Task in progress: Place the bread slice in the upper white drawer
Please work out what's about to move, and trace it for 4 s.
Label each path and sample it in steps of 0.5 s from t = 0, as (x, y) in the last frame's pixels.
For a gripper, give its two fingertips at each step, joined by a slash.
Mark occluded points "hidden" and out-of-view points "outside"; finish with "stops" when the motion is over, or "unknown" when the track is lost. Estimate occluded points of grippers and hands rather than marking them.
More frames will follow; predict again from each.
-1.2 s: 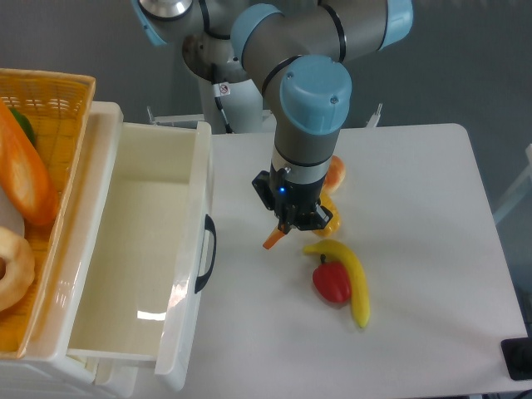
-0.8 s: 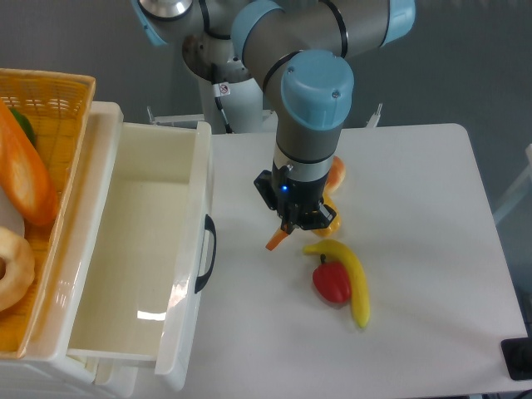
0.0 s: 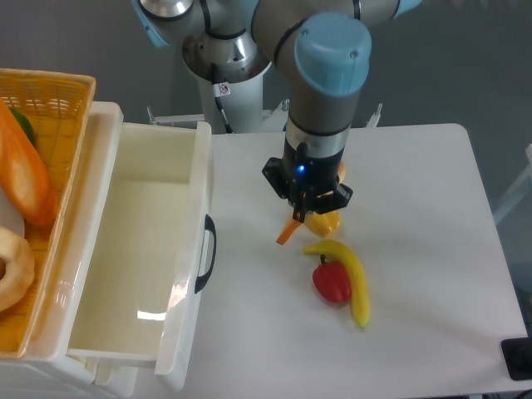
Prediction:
bread slice: (294, 220) (284, 199) (255, 174) (221, 152) (186, 150) (169, 184) (155, 232) (125, 261) (125, 261)
gripper: (303, 218)/(303, 218) (295, 197)/(295, 197) (265, 164)/(265, 164) (231, 136)/(231, 136) (193, 134)/(193, 134) (170, 157)/(168, 157) (197, 173)/(144, 157) (246, 189)/(182, 173) (319, 208)/(261, 197)

